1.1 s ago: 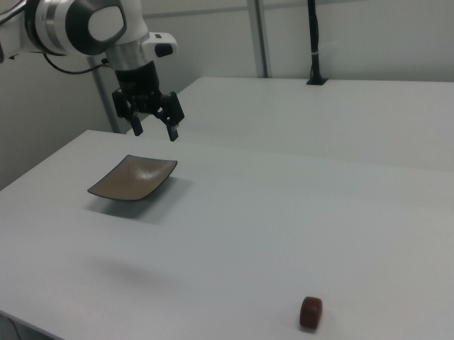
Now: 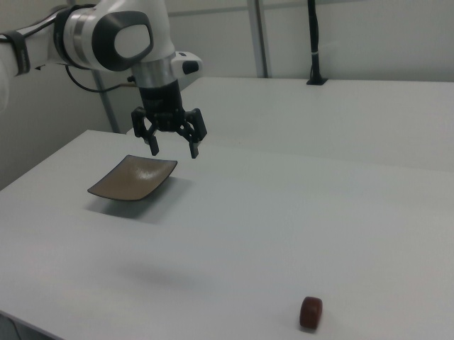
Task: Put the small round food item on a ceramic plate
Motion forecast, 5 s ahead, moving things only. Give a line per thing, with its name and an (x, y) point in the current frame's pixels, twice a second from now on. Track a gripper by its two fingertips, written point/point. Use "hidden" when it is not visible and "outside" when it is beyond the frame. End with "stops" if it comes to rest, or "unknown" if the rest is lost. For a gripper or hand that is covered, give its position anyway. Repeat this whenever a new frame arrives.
small round reddish-brown food item: (311, 313) (311, 313) (311, 313) (311, 313) (309, 313) (308, 313) (304, 307) (290, 276) (271, 245) (228, 210) (185, 176)
gripper: (196, 157)/(159, 155) (239, 170)/(202, 165) (278, 211)/(240, 204) (311, 275)/(270, 270) (329, 298)/(287, 294) (331, 312)/(290, 308) (319, 317)/(303, 316) (313, 312)/(307, 311) (278, 245)/(273, 245) (227, 179)/(221, 180) (188, 153)/(182, 153)

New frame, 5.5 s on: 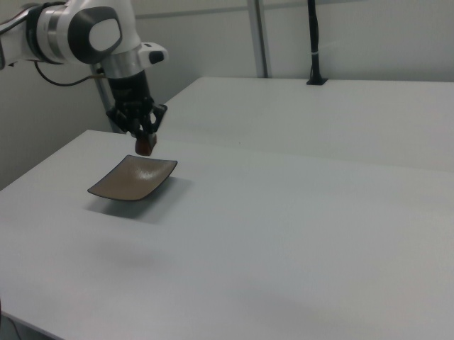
small round reddish-brown food item: (145, 144) (132, 146) (127, 153) (130, 164) (133, 173) (135, 177) (138, 181) stops
gripper: (151, 146)/(144, 146) (135, 146)/(129, 145) (127, 156)/(121, 155) (132, 166)/(126, 165) (139, 177)/(133, 175) (145, 179)/(132, 176) (153, 172)/(129, 166) (163, 141)/(139, 135) (169, 126)/(145, 116) (169, 137)/(139, 131) (170, 139)/(138, 135)

